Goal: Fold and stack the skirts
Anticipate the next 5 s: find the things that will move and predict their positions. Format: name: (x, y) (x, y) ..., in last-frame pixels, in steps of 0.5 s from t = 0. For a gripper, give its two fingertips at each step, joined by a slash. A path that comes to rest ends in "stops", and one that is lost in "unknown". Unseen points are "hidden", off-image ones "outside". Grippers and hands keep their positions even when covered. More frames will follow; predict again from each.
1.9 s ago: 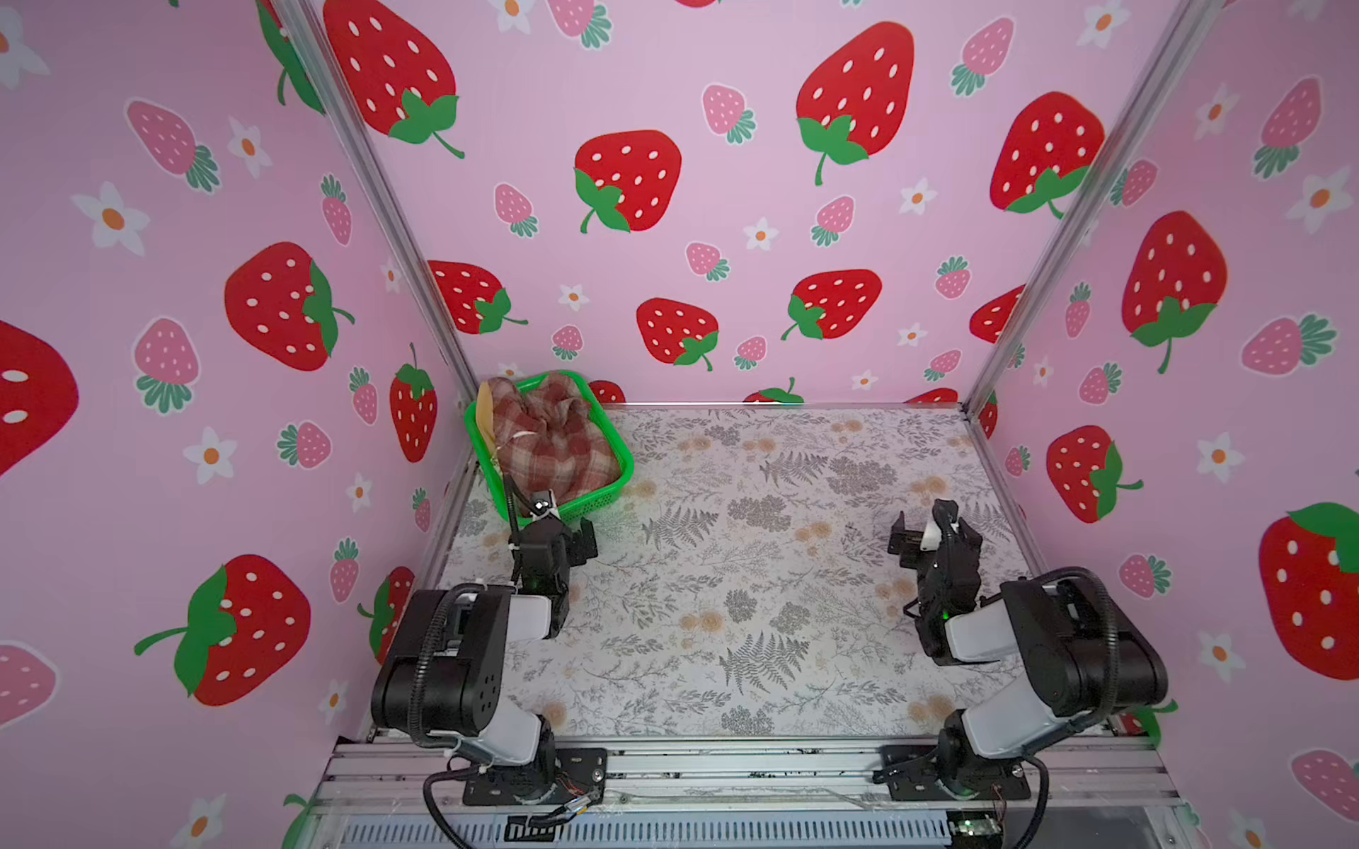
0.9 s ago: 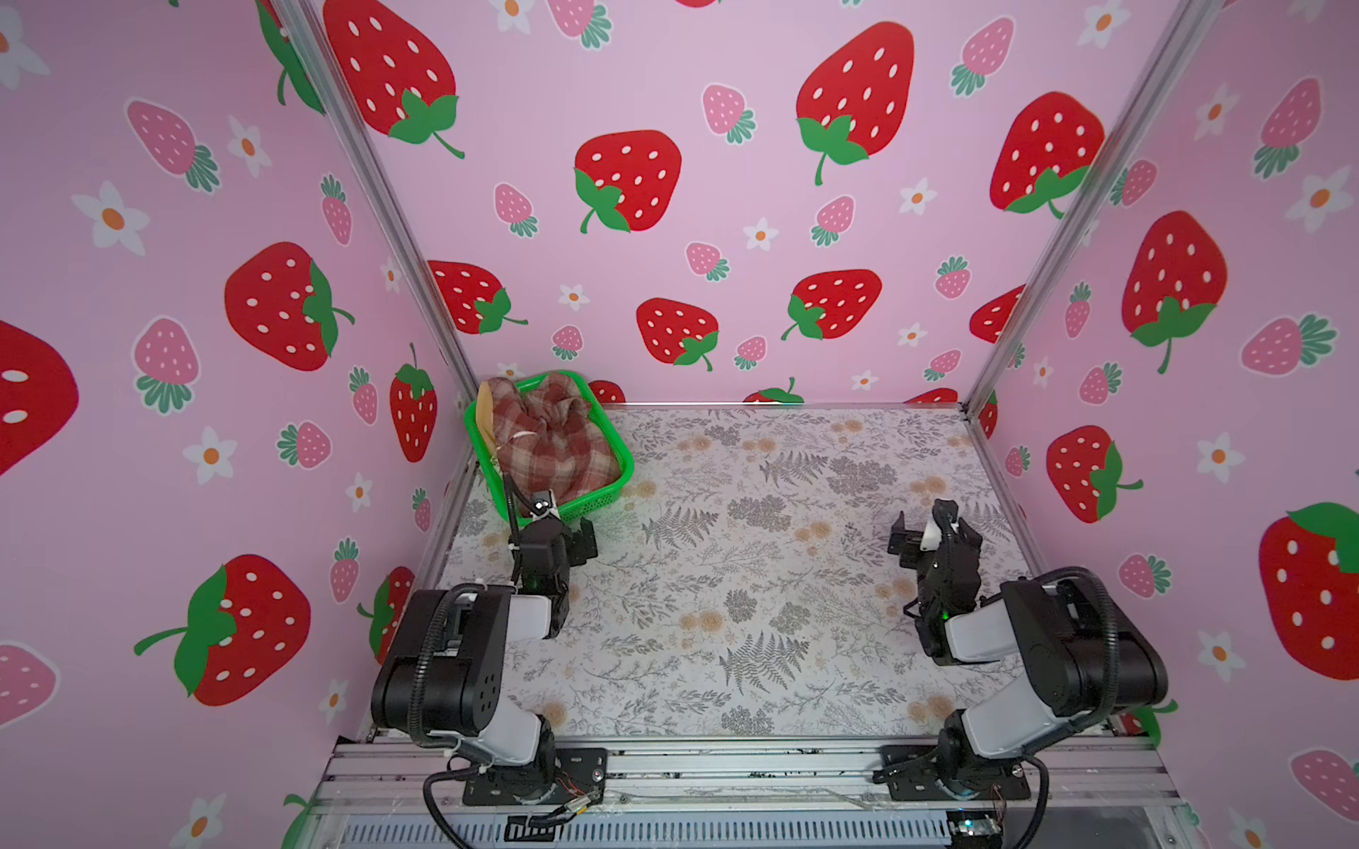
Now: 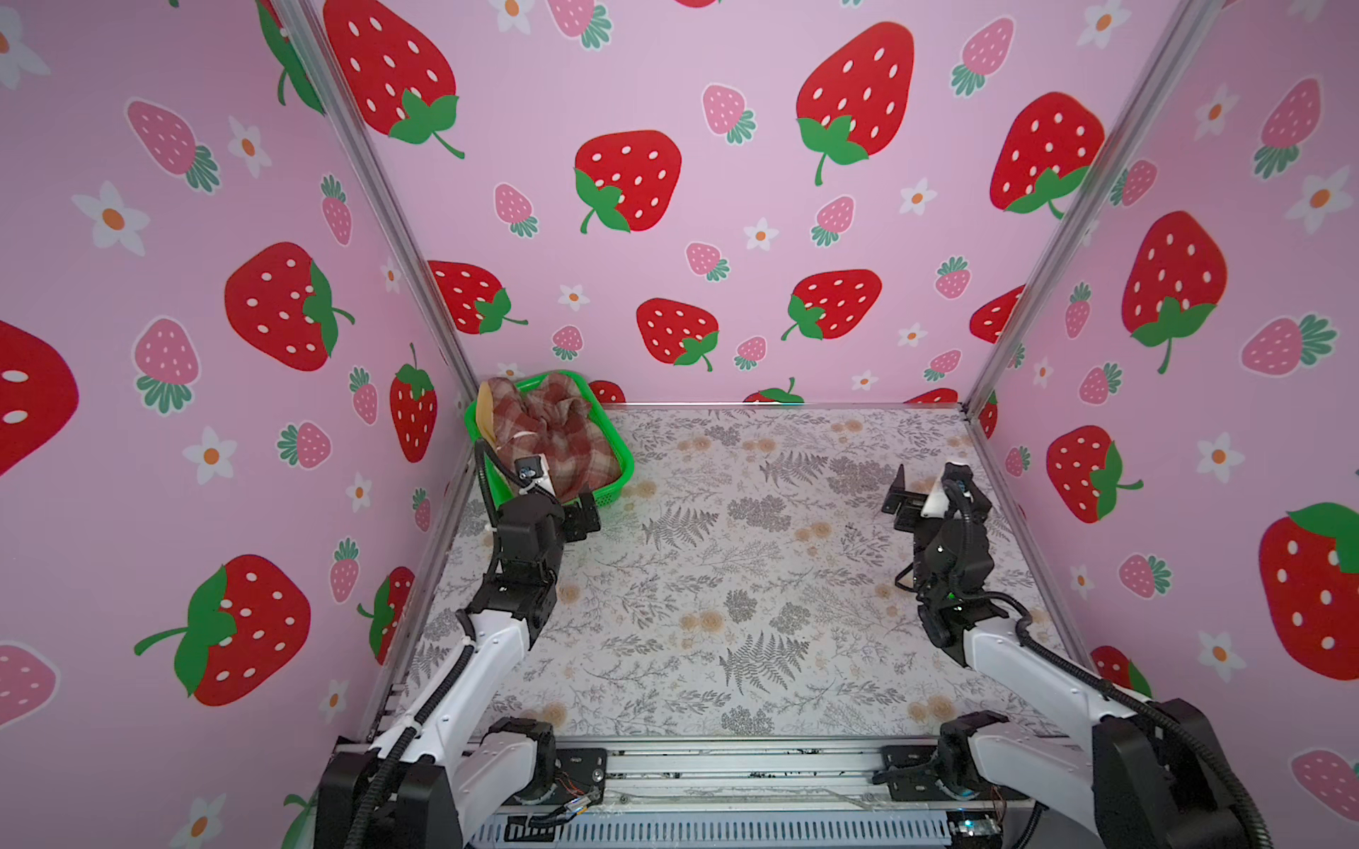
red plaid skirt: (552, 441) (552, 441) (554, 443) (557, 445) (563, 444) (624, 452) (716, 501) (794, 522) (848, 536) (862, 536) (862, 531)
robot's left gripper: (532, 494)/(586, 485) (508, 448)/(556, 427) (527, 474)/(563, 452) (536, 468)/(545, 462) (568, 450)/(568, 449) (644, 385)/(645, 385) (768, 446)/(769, 446) (868, 513)/(868, 513) (905, 498)/(948, 495) (760, 473)/(799, 457) (744, 485)/(778, 469)
robot's right gripper: (908, 468)/(966, 482) (851, 433)/(903, 438) (832, 440)/(882, 444) (828, 441)/(877, 445) (827, 441)/(875, 445) (854, 412)/(905, 422) (930, 404)/(981, 427) (957, 419)/(1005, 447) (965, 416)/(1014, 446) (879, 461)/(930, 477) (827, 548)/(879, 549)

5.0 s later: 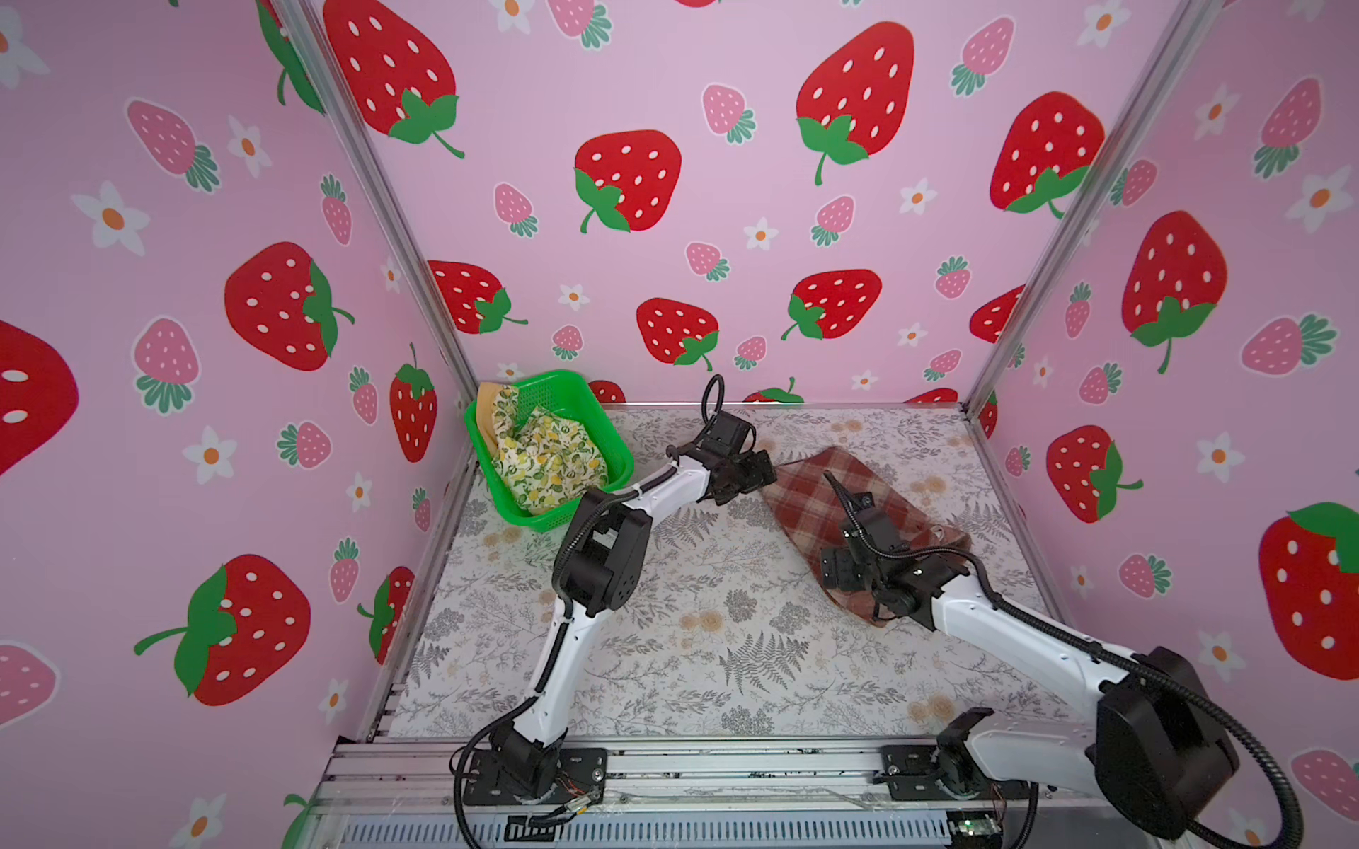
red plaid skirt: (862, 531) (860, 531) (858, 531) (844, 526) (823, 519) (801, 511) (786, 507) (780, 506) (760, 509) (734, 507) (754, 466)
robot's left gripper: (744, 486)/(778, 470) (750, 485)/(772, 474) (762, 476)/(766, 474) (745, 459)/(746, 458) (712, 436)/(713, 435) (706, 439)/(707, 438) (693, 435)/(694, 435) (685, 435)/(686, 434) (682, 433)/(683, 433) (655, 416)/(656, 415) (676, 343)/(677, 342)
robot's right gripper: (828, 552)/(880, 553) (831, 572)/(884, 573) (827, 578)/(880, 579) (801, 581)/(851, 574) (766, 602)/(810, 581) (769, 597)/(803, 579) (772, 595)/(803, 581) (778, 591)/(797, 584) (782, 587)/(784, 586) (777, 527)/(778, 526) (834, 421)/(836, 421)

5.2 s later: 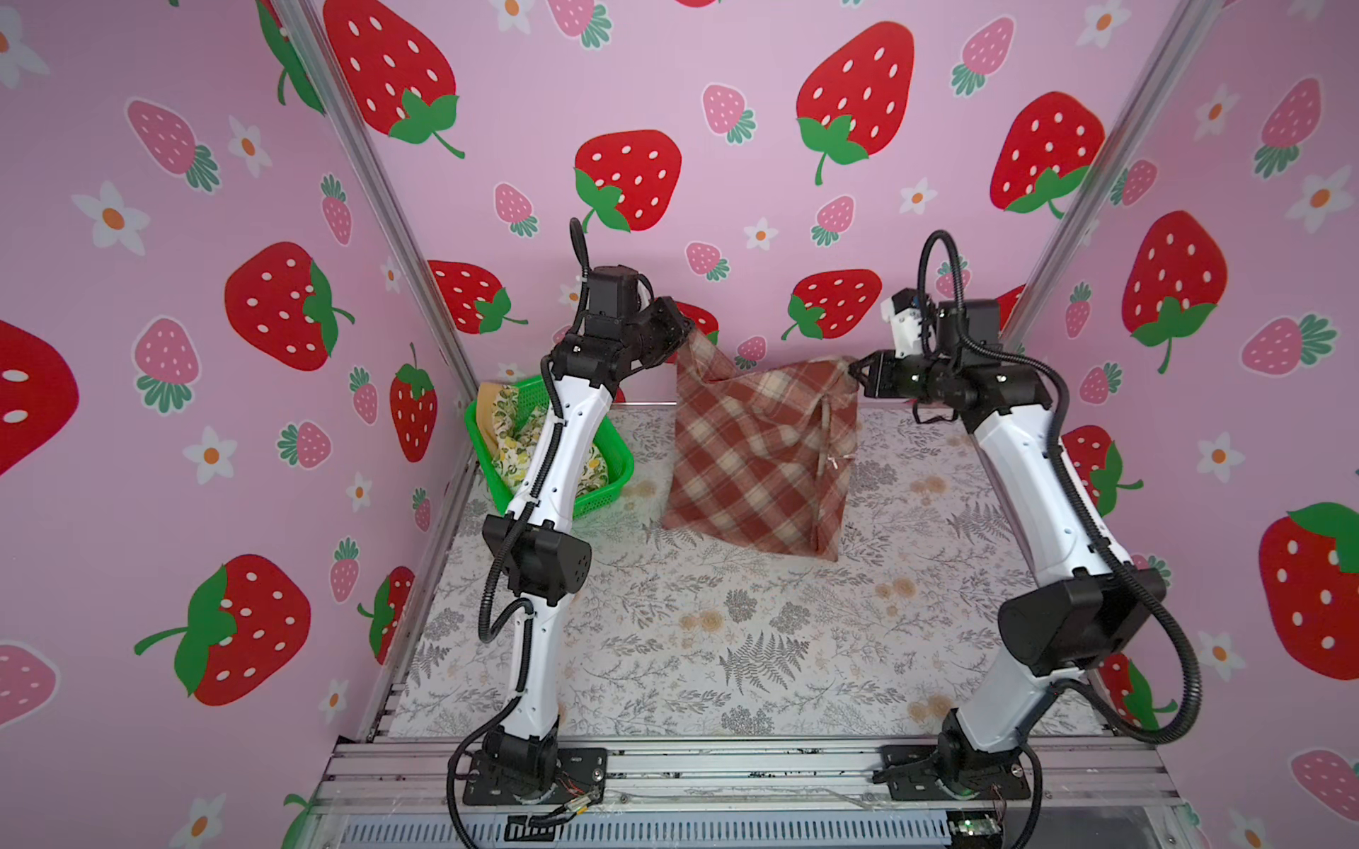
red plaid skirt: (760, 452) (736, 477) (719, 504) (713, 534) (709, 555) (709, 562) (715, 560) (745, 551) (769, 544) stops
robot's left gripper: (691, 324)/(691, 323) (657, 326)/(658, 325) (644, 529)/(644, 528) (604, 562)/(605, 561) (586, 611)/(587, 610) (581, 617)/(582, 616) (585, 620)/(586, 619) (614, 587)/(615, 586) (633, 540)/(634, 539) (638, 516)/(639, 515) (633, 507)/(634, 506)
robot's right gripper: (853, 368)/(854, 368) (856, 373)/(858, 373) (808, 586)/(809, 585) (786, 628)/(787, 627) (763, 647)/(787, 634) (782, 528)/(820, 530) (797, 499)/(831, 509) (842, 501)/(875, 518) (832, 488)/(875, 495) (748, 619)/(789, 595) (751, 671)/(787, 643)

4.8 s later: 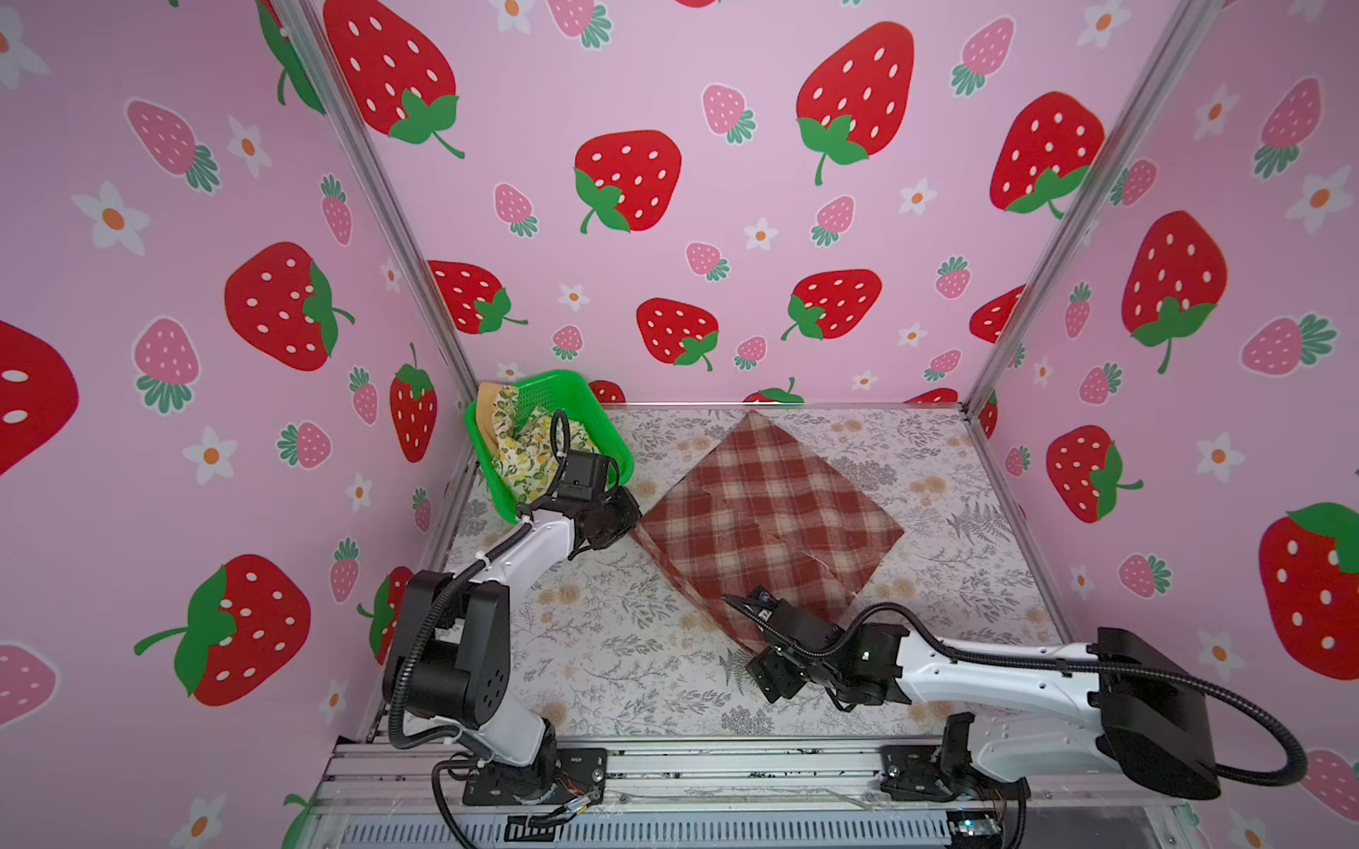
red plaid skirt: (767, 535) (764, 533) (764, 533) (740, 545) (716, 558) (692, 571) (700, 562) (706, 553) (713, 548) (718, 545) (723, 542)
robot's left gripper: (636, 513)/(637, 512) (633, 505)/(634, 504) (631, 505)/(632, 504) (627, 503)/(628, 502) (602, 503)/(603, 502) (566, 539)/(566, 538) (615, 473)/(615, 472) (639, 447)/(640, 446) (661, 442)/(661, 441) (671, 439)/(672, 438) (680, 443)/(681, 442)
robot's right gripper: (745, 663)/(782, 634) (753, 676)/(785, 651) (762, 677)/(786, 659) (768, 666)/(775, 662) (749, 672)/(753, 668) (758, 657)/(761, 654) (788, 610)/(791, 609) (802, 586)/(805, 586) (811, 575)/(815, 576) (816, 564)/(821, 565) (822, 563)/(827, 564)

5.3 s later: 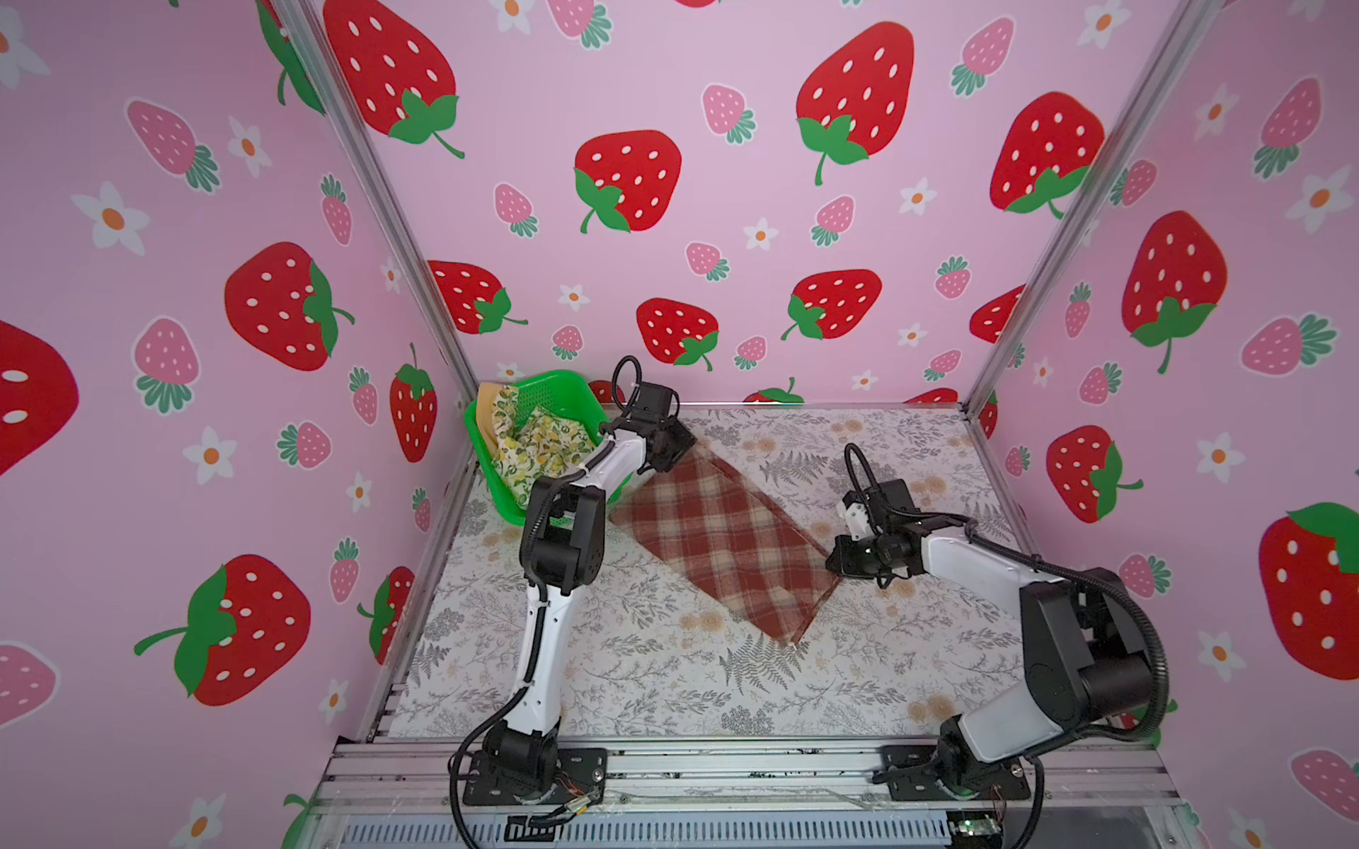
robot's left gripper: (681, 450)/(695, 435) (677, 448)/(704, 418) (668, 504)/(701, 478) (657, 530)/(691, 505) (676, 574)/(709, 548) (683, 536)/(716, 510) (675, 543)/(706, 515) (668, 550)/(699, 522) (662, 581)/(693, 554) (671, 559)/(705, 534) (704, 538)/(740, 516)
robot's right gripper: (827, 561)/(832, 561) (844, 556)/(858, 559) (802, 546)/(845, 550) (796, 557)/(837, 566) (807, 515)/(849, 523) (793, 562)/(833, 568) (796, 573)/(835, 580) (788, 496)/(825, 505) (794, 504)/(831, 515) (817, 493)/(858, 501) (826, 539)/(866, 548)

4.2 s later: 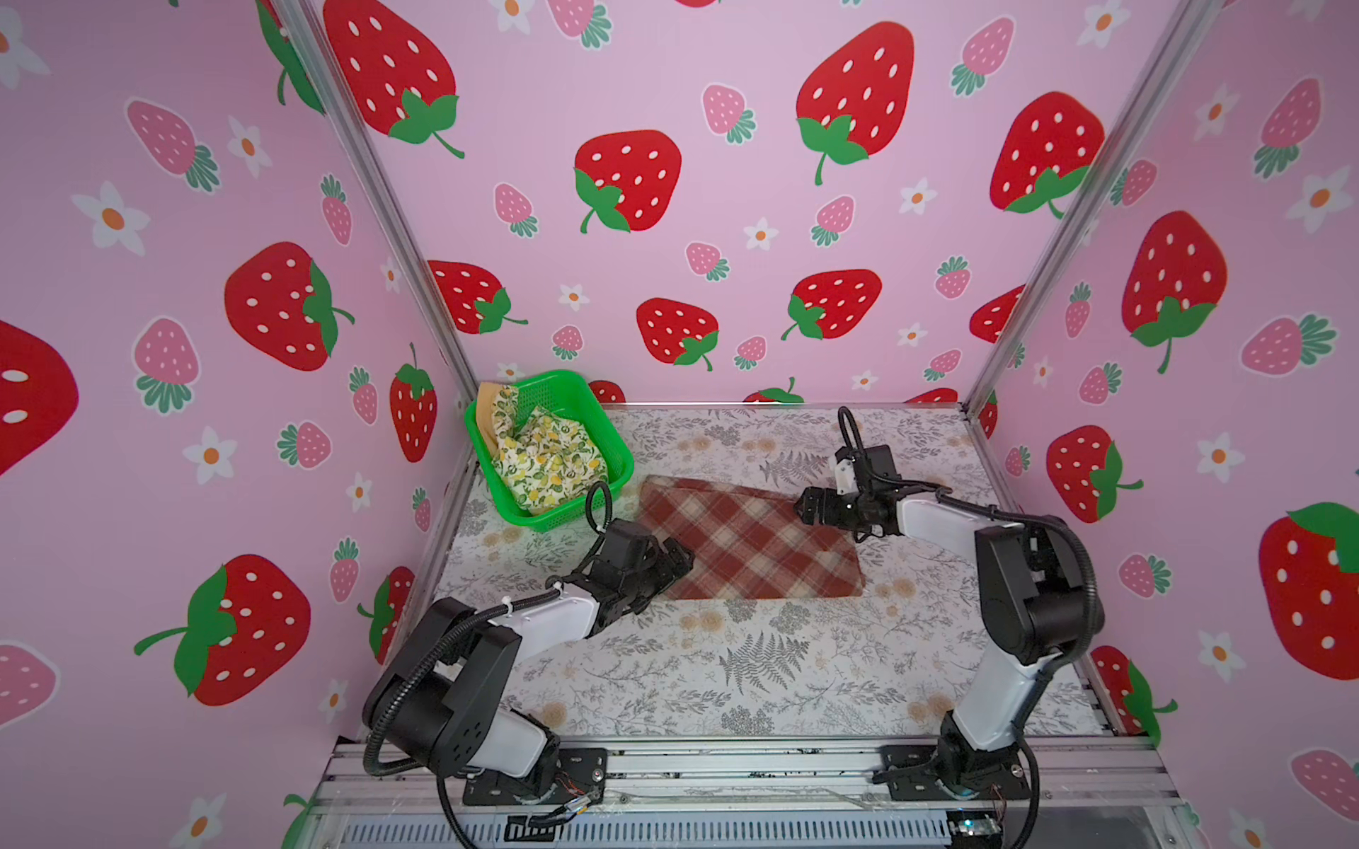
red plaid skirt: (745, 541) (745, 542) (745, 543) (746, 543) (751, 543) (768, 539) (775, 537) (774, 537) (773, 537) (769, 537) (759, 538)
robot's left gripper: (663, 579)/(694, 552) (691, 523)/(727, 499) (706, 542)/(742, 520) (708, 541)/(743, 518) (713, 541)/(748, 519) (769, 547)/(805, 529) (796, 568)/(830, 549) (814, 577)/(848, 558) (824, 562)/(857, 544) (727, 518)/(761, 500) (701, 556)/(737, 538)
robot's right gripper: (797, 502)/(835, 512) (822, 520)/(864, 529) (826, 542)/(863, 550) (828, 539)/(849, 545) (844, 541)/(848, 542) (861, 523)/(865, 524) (864, 514)/(868, 515) (858, 497)/(862, 498) (839, 495)/(843, 496) (832, 484)/(836, 485) (805, 487)/(809, 488)

